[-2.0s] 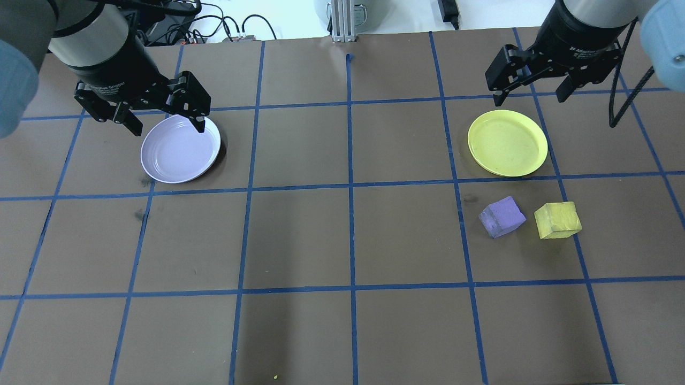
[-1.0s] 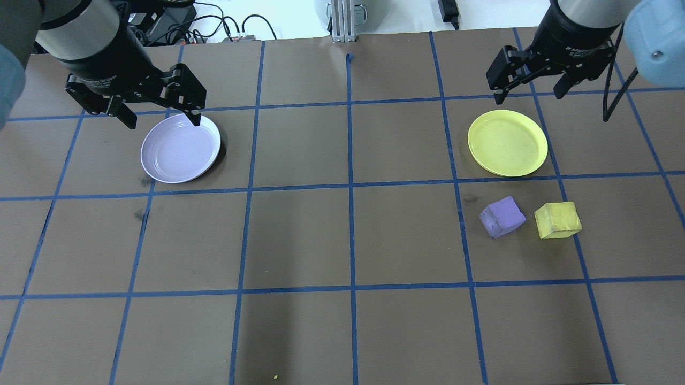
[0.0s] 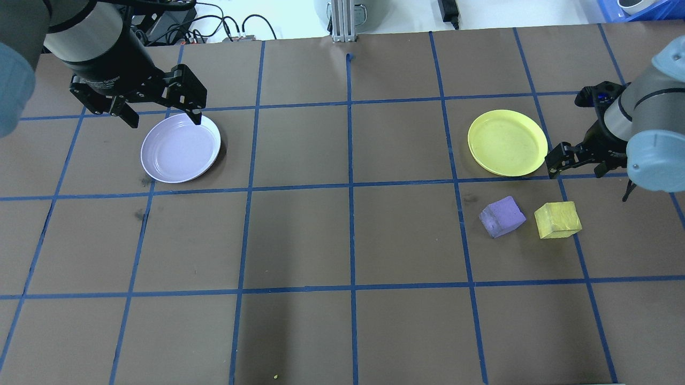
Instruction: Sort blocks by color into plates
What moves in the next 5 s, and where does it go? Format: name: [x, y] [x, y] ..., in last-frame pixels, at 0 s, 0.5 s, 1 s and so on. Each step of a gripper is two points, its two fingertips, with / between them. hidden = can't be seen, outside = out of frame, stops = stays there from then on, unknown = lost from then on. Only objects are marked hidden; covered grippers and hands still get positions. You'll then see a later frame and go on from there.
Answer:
yellow block: [558, 220] [558, 220] [558, 220] [562, 218] [578, 179] [568, 137] [518, 133] [511, 135] hidden hidden hidden
robot's right gripper: [552, 176]/[596, 176] [543, 203]/[585, 202] [547, 221]/[576, 220] [552, 224]/[568, 223] [568, 184]/[587, 183] [544, 135]/[563, 133] [500, 133]/[537, 129] [503, 132]/[541, 128] [487, 146]/[527, 141] [482, 203]/[519, 192] [488, 229]/[511, 221]

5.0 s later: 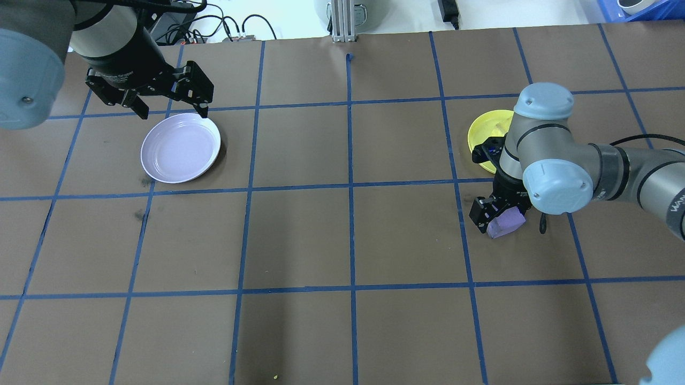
purple block: [502, 217] [499, 217] [458, 201] [382, 201] [319, 212] [297, 219] stops
robot's left gripper: [149, 115]/[204, 114] [148, 115]/[204, 114] [148, 115]/[203, 114] [148, 115]/[203, 114] [149, 116]/[204, 116] [150, 117]/[205, 116] [189, 122]/[243, 114] [241, 154]/[291, 135] [276, 197]/[317, 174] [264, 220]/[305, 205] [286, 225]/[324, 209]
robot's right gripper: [488, 230]/[511, 222] [493, 231]/[507, 227] [454, 213]/[471, 212] [375, 208]/[393, 210] [285, 224]/[327, 223] [273, 228]/[315, 225] [335, 203]/[382, 202] [427, 174]/[480, 176] [454, 146]/[512, 152] [456, 147]/[515, 152] [458, 143]/[517, 148]

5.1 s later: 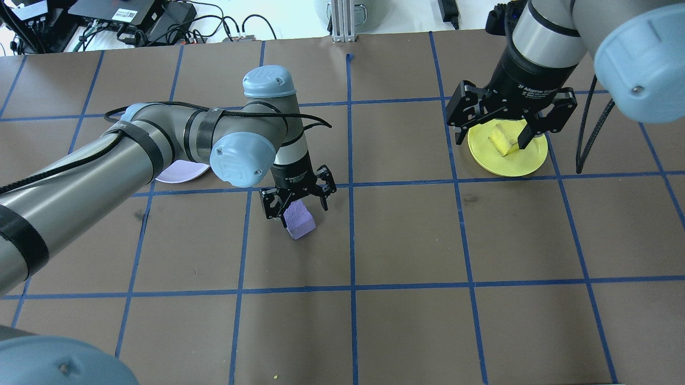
purple block: [296, 218] [296, 218] [298, 218] [301, 215] [264, 187] [198, 142] [178, 129] [175, 131] stops
robot's left gripper: [287, 226]/[325, 211] [282, 227]/[320, 214] [302, 223]/[303, 223] [304, 219]/[304, 219] [268, 183]/[268, 183] [187, 139]/[187, 139] [175, 134]/[177, 134] [154, 134]/[191, 136] [146, 128]/[185, 130] [173, 111]/[220, 112] [203, 118]/[258, 115]

